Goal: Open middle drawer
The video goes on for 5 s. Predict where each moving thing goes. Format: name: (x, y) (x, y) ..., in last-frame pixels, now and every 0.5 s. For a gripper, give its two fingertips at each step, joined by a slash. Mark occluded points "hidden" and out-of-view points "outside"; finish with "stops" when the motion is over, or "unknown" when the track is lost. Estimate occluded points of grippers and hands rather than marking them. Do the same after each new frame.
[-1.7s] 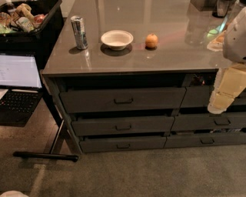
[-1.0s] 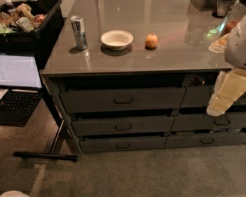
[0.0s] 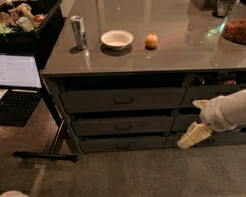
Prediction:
robot gripper: (181, 145)/(194, 103) (170, 142)/(185, 107) (163, 144)/(178, 111) (155, 147)/(168, 115) (141, 149)/(151, 119) (141, 148)/(151, 118) (143, 142)/(152, 114) (145, 137)/(153, 111) (145, 136)/(153, 111) (146, 137)/(153, 111) (144, 138)/(150, 111)

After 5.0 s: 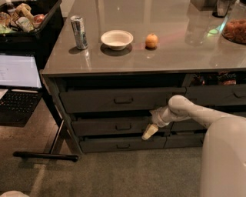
robot gripper: (144, 138)/(150, 111) (146, 138)/(151, 114) (147, 133)/(150, 119) (149, 128)/(149, 124) (150, 127)/(150, 125) (150, 128)/(150, 125) (149, 133)/(151, 121) (148, 139)/(152, 115) (146, 142)/(151, 113) (145, 141)/(150, 114) (145, 135)/(150, 114)

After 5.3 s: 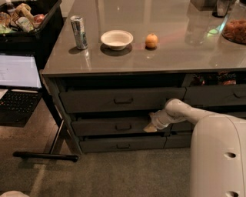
robot gripper: (145, 130)/(149, 114) (145, 127)/(149, 114) (145, 125)/(148, 114) (145, 126)/(148, 114) (145, 125)/(148, 114) (145, 125)/(148, 114) (145, 125)/(148, 114) (145, 125)/(148, 115) (145, 126)/(148, 116) (146, 126)/(148, 117) (146, 128)/(148, 118)

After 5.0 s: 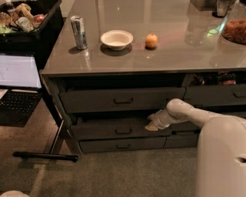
dark gray drawer: (123, 128) (123, 129) (123, 130) (123, 133) (124, 134) stops
robot gripper: (146, 128)/(148, 118) (147, 130)/(148, 120) (148, 133)/(149, 123) (150, 137)/(150, 127) (153, 139)/(153, 130) (159, 143)/(157, 123) (165, 147)/(161, 116) (162, 139)/(161, 121) (160, 131)/(161, 126) (159, 133)/(160, 129) (158, 134)/(159, 131)

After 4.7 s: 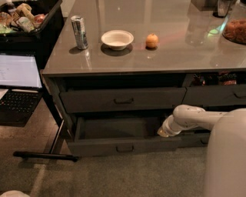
dark gray drawer: (124, 135) (124, 136) (124, 136) (124, 136) (124, 136) (124, 137) (124, 138) (124, 139) (124, 140) (125, 142) (125, 145)
robot gripper: (158, 133)/(159, 130) (158, 134)/(159, 131) (158, 135)/(160, 132) (158, 134)/(159, 132) (156, 132)/(157, 130) (155, 134)/(156, 131) (155, 136)/(155, 133) (154, 138)/(155, 132) (155, 143)/(157, 128) (157, 148)/(158, 125) (161, 154)/(161, 125)

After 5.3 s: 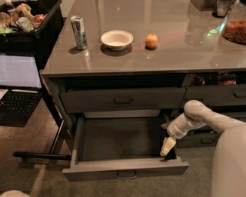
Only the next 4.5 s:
dark gray drawer: (125, 147) (125, 147) (125, 147) (125, 147) (125, 147) (125, 148) (125, 149) (125, 150) (125, 151) (125, 152)
robot gripper: (163, 154)/(161, 126) (162, 150)/(161, 132) (163, 146)/(162, 140) (165, 153)/(166, 150) (167, 159)/(167, 156) (168, 162)/(168, 157) (169, 165)/(168, 151) (169, 164)/(167, 143) (168, 164)/(166, 135) (168, 164)/(166, 130)

